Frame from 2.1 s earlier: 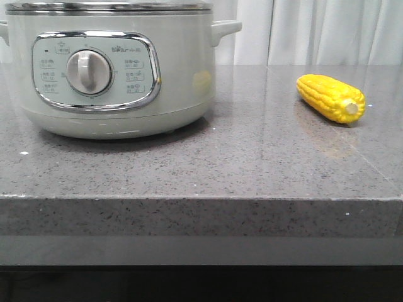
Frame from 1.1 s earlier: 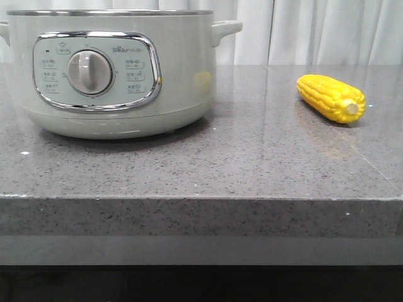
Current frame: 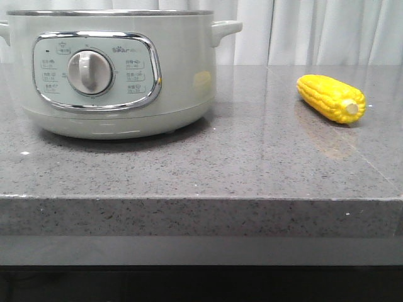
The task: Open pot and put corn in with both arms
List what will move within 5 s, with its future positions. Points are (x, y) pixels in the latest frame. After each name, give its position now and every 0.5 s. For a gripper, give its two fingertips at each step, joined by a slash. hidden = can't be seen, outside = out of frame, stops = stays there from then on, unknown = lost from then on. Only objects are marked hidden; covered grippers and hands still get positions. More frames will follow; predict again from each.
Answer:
yellow corn cob: (330, 98) (330, 98) (330, 98) (329, 99) (323, 44) hidden (128, 19) hidden hidden hidden hidden
robot's right gripper: outside outside (321, 57)/(355, 63) (314, 88)/(345, 94) (317, 64)/(340, 69) outside (136, 5)/(162, 11) (132, 20)/(163, 27) (163, 4)/(175, 7) outside outside

